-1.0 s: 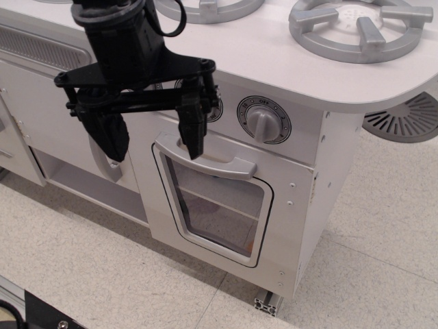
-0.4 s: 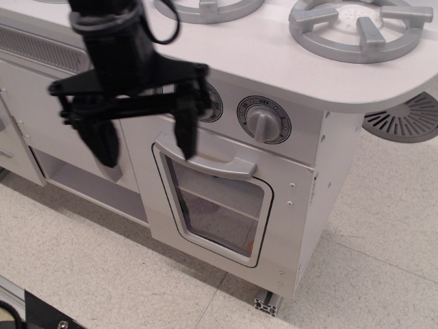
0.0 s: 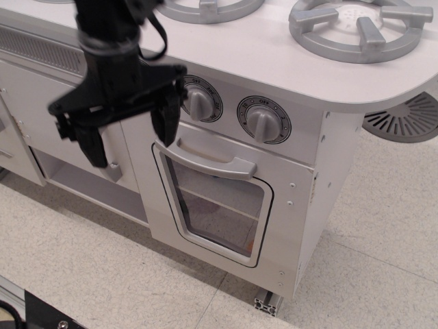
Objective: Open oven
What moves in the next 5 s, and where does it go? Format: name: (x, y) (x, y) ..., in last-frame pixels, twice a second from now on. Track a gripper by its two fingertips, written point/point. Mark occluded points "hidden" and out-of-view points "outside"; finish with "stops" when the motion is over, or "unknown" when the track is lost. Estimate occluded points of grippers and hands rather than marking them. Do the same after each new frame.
white oven door with window and gray handle: (216, 200) (216, 200) (216, 200) (216, 200) (216, 200) (215, 203) (209, 216) (206, 223) stops
black two-finger gripper: (102, 167)/(168, 145) (107, 165)/(156, 140) (116, 172)/(155, 138) (145, 187)/(175, 148) (164, 184)/(190, 143) (160, 194)/(189, 155) (121, 200)/(155, 162) (106, 187)/(141, 151) (108, 162)/(140, 126) (91, 144)/(137, 124) (88, 143)/(140, 133)

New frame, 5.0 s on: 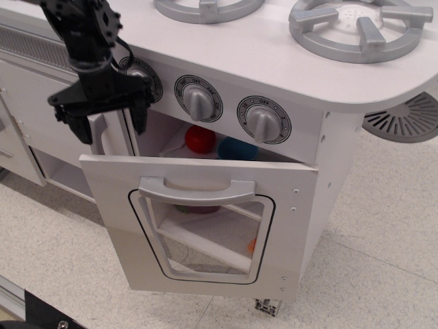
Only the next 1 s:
white oven door with window and gray handle: (204, 225) (202, 241) (208, 269)
black two-finger gripper: (88, 143)/(140, 133) (98, 185)/(153, 175) (118, 239)/(170, 212)

